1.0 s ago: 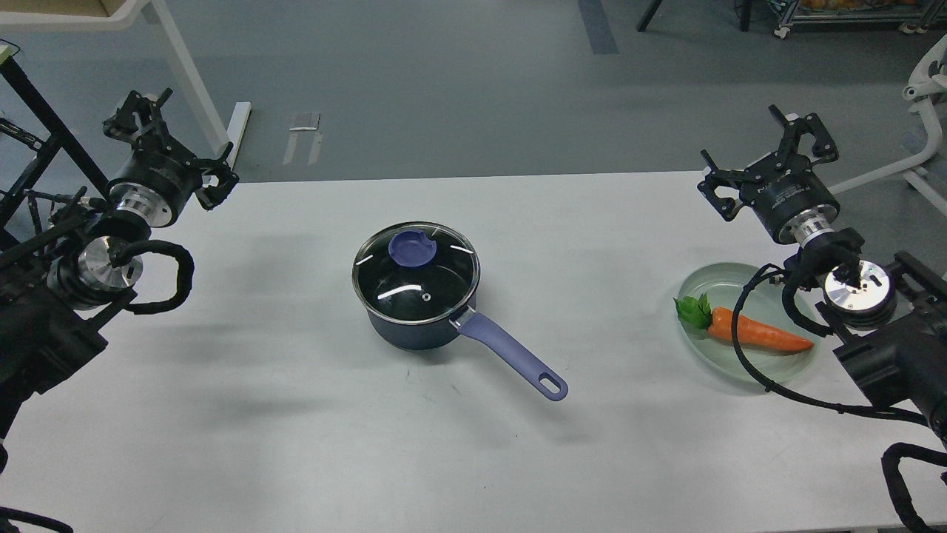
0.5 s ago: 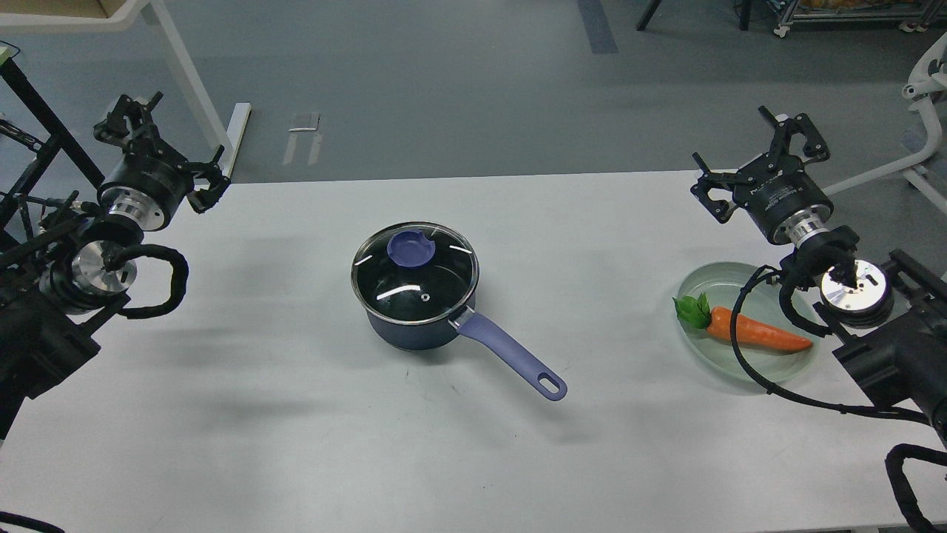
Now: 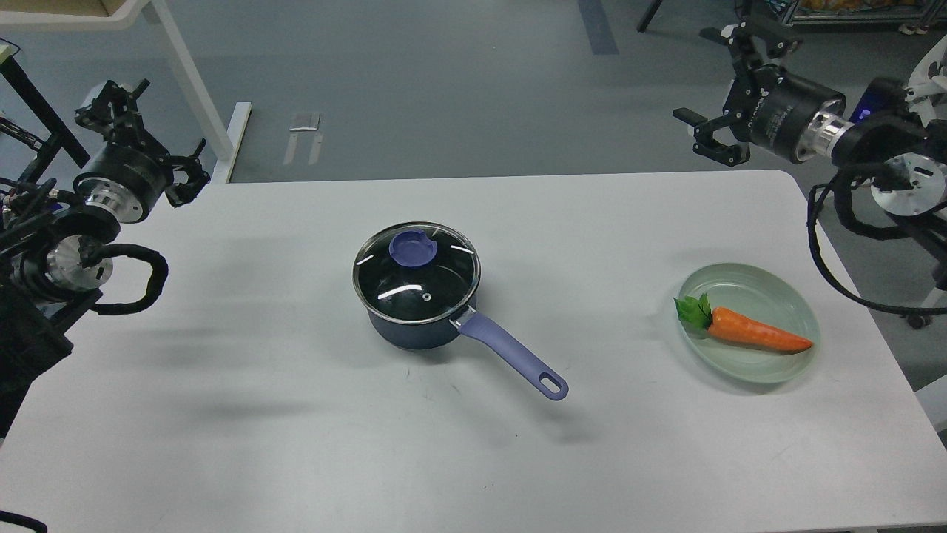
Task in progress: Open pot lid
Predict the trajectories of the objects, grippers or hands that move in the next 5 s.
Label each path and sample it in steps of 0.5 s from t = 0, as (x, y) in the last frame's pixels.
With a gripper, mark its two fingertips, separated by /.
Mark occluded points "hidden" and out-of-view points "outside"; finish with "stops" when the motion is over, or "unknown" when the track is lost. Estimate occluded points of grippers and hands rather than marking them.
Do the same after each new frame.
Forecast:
glass lid with blue knob: (416, 271) (416, 271) (416, 271) (416, 271) (416, 271) (417, 270) (435, 261) (436, 261) (436, 261) (437, 259) (420, 248)
blue saucepan: (435, 302) (435, 302) (435, 302) (435, 302) (435, 302) (436, 301) (450, 294) stops
robot's left gripper: (145, 83)/(198, 137) (134, 81)/(188, 136) (136, 87)/(189, 141) (135, 91)/(188, 145) (138, 95)/(190, 149) (143, 96)/(194, 151) (238, 56)/(262, 119) (455, 98)/(417, 112) (464, 254)/(428, 213) (453, 255)/(429, 229) (442, 229)/(426, 212)
robot's right gripper: (689, 26)/(669, 101) (514, 164)/(569, 176) (464, 338)/(504, 315) (478, 365)/(511, 347) (497, 365)/(522, 353) (504, 363)/(519, 355) (510, 361)/(521, 356) (510, 362)/(520, 358) (511, 363)/(521, 359) (511, 364)/(521, 359) (510, 355)/(521, 351)

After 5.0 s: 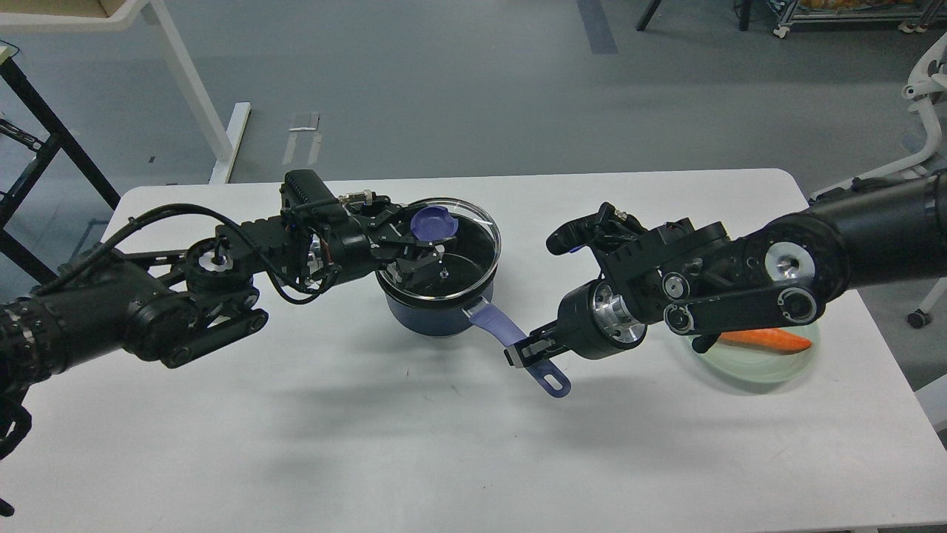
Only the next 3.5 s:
glass lid with blue knob: (438, 249) (245, 238) (207, 271) (194, 289) stops
robot's left gripper: (449, 235)/(434, 218) (256, 227)/(236, 212) (203, 279)/(170, 263) (205, 281)/(155, 259) (173, 166)/(117, 170) (151, 80)/(127, 122) (238, 40)/(253, 98) (251, 49)/(292, 104)
robot's right gripper: (509, 357)/(519, 352) (521, 352)/(531, 347) (519, 351)/(529, 347) (511, 349)/(526, 344) (497, 353)/(548, 333) (513, 162)/(565, 173) (619, 58)/(624, 120) (700, 46)/(645, 102)

